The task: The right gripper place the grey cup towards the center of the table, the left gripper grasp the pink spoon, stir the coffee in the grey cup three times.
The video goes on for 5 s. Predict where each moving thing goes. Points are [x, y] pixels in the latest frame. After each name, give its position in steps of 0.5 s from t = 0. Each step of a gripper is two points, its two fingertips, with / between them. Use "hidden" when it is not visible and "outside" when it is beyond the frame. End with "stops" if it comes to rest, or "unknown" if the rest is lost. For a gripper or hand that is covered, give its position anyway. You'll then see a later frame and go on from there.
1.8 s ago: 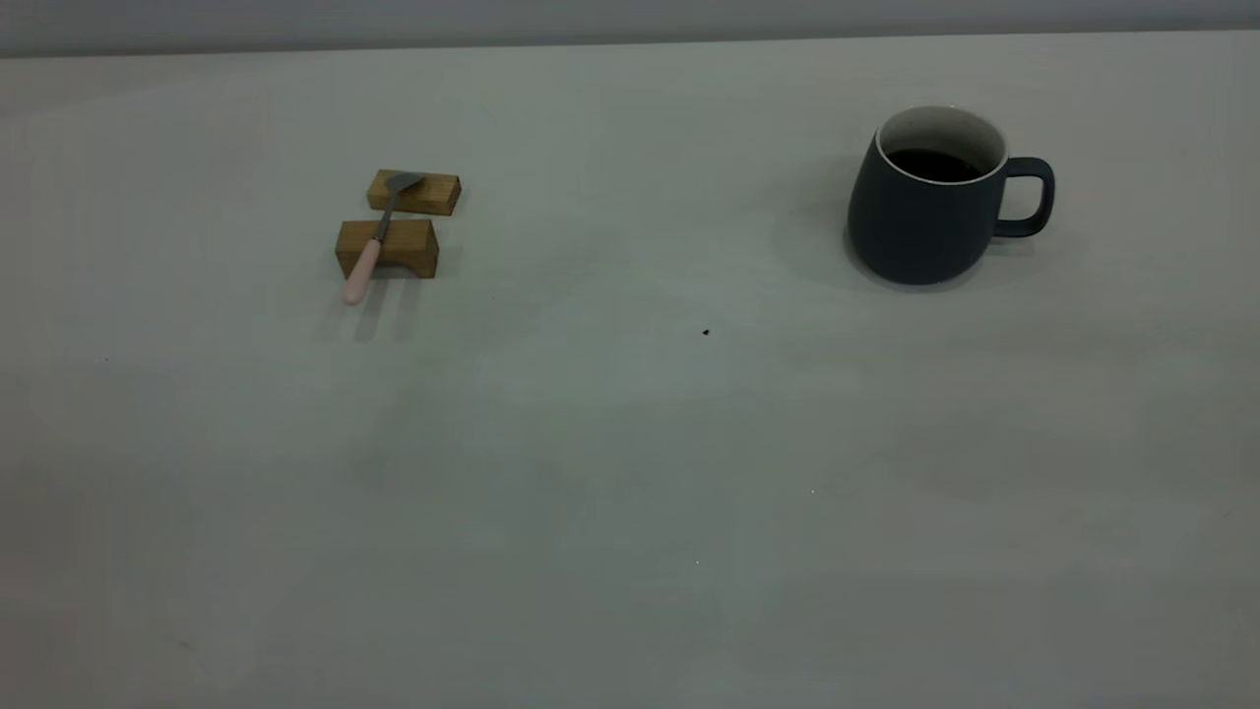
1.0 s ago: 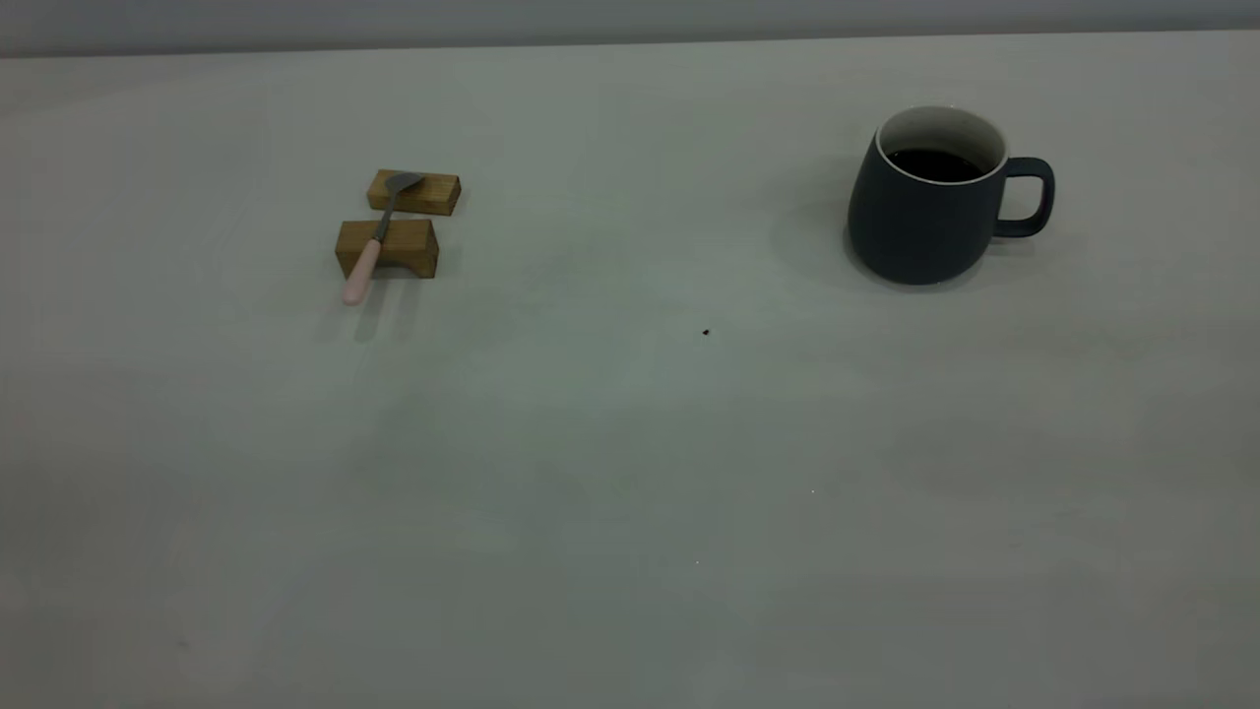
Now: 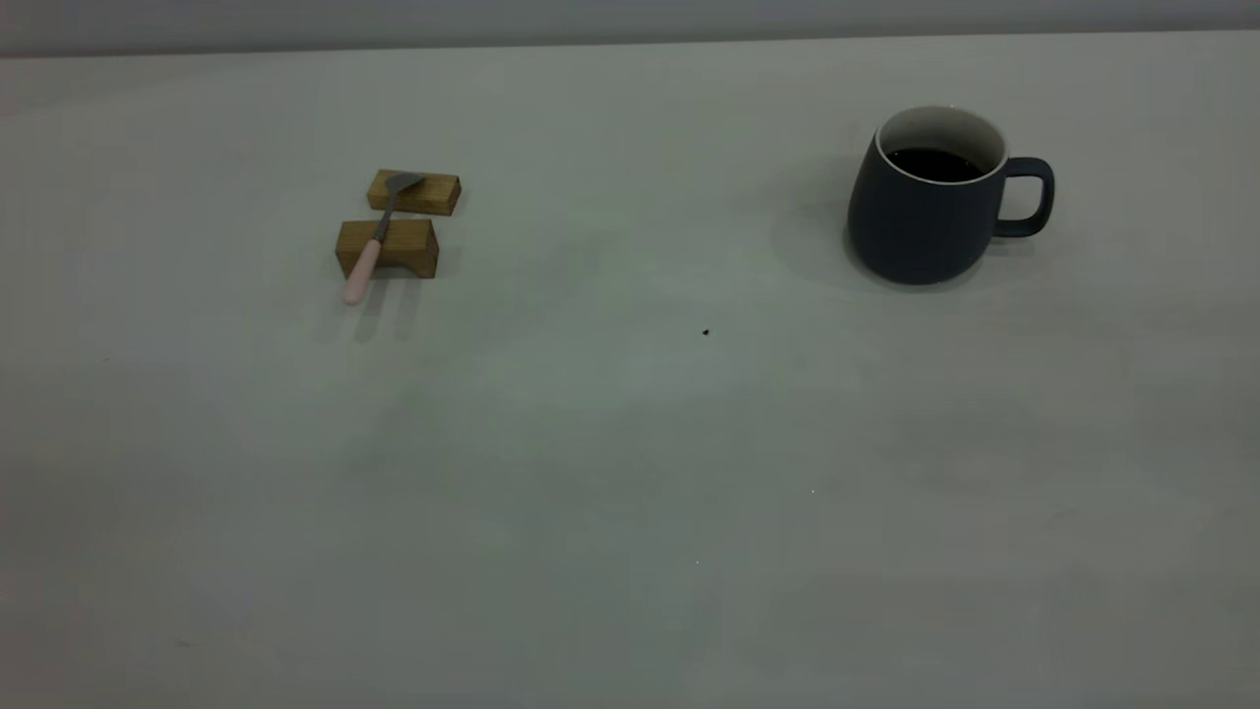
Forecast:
dark grey cup of coffee: [939, 195] [939, 195] [939, 195] [939, 195] [939, 195] [856, 205] [717, 205] [685, 207] stops
robot's right gripper: outside outside [1165, 78]/[1211, 46] [1082, 152]/[1078, 114] [1024, 189]/[1017, 149] [943, 222]/[937, 182] [772, 217]/[772, 174] [776, 133]/[774, 92] outside outside outside

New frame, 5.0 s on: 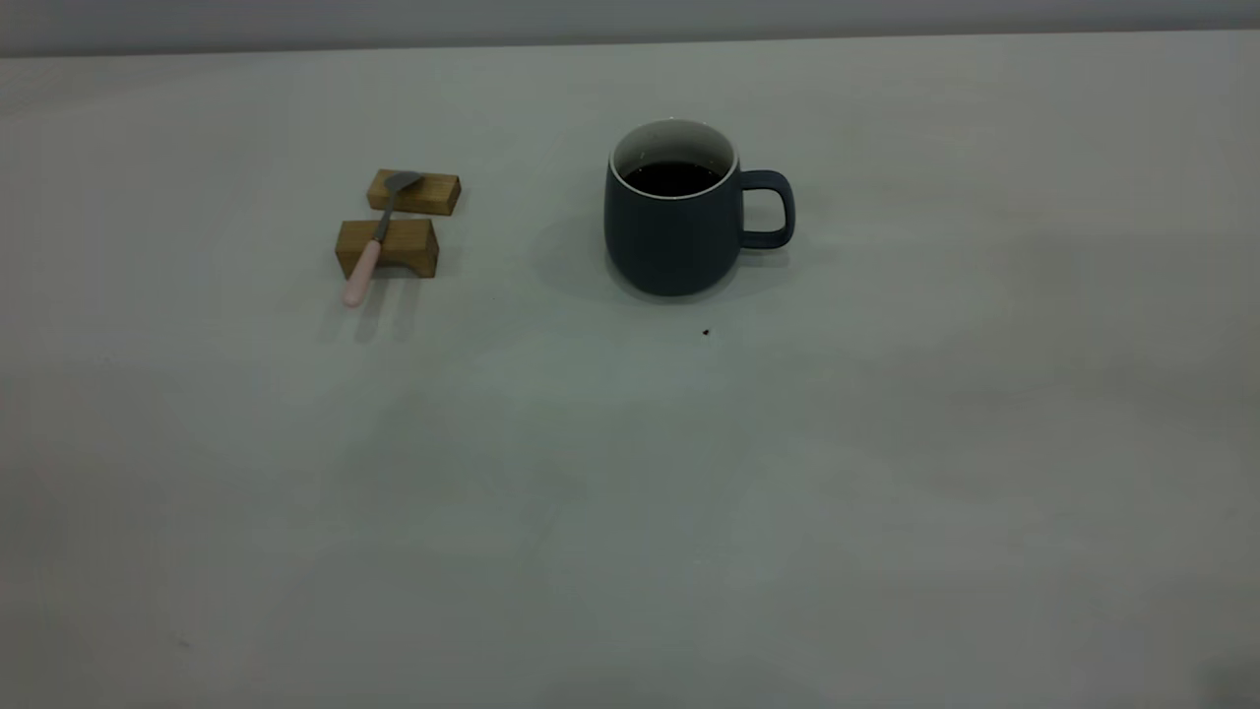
pink-handled spoon: [380, 238] [380, 238] [380, 238] [380, 238] [380, 238] [380, 238] [380, 238] [380, 238] [380, 238] [378, 208] [425, 75]
robot's left gripper: outside outside outside outside outside outside [53, 132]/[158, 114] [301, 221]/[383, 213] [323, 275]/[402, 267] [358, 300]/[379, 298] [458, 131]/[474, 118]

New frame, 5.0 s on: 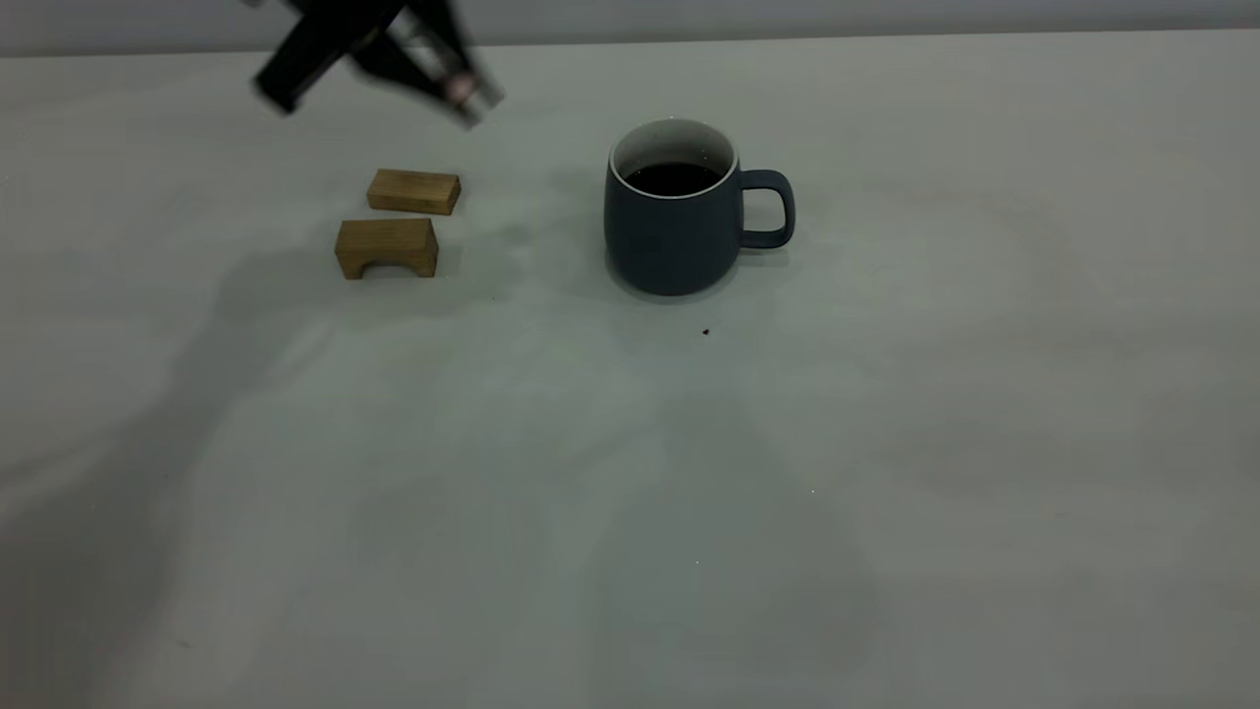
pink-handled spoon: [435, 59] [596, 6] [659, 69] [726, 115] [709, 122] [692, 129] [677, 134] [667, 136] [657, 138] [656, 146] [686, 171]
robot's left gripper: [478, 117]/[493, 101] outside outside [789, 70]/[782, 61] [718, 78]/[711, 69] [771, 54]/[764, 45] [715, 81]/[710, 72] [781, 61]/[774, 52] [727, 98]/[724, 89] [708, 91]/[703, 82] [727, 114]/[718, 79]

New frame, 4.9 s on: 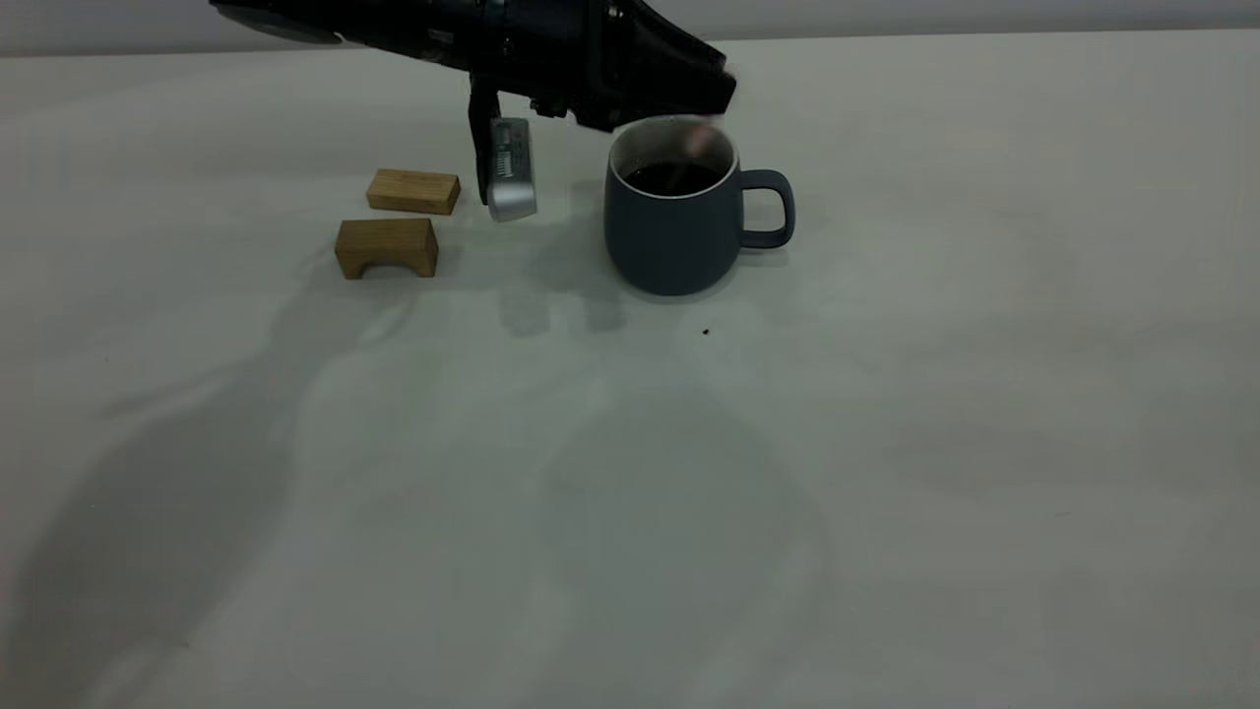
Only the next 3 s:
pink-handled spoon: [681, 173] [709, 158] stops
robot's left gripper: [728, 100]/[720, 77] [666, 171]/[703, 93] outside outside outside outside outside

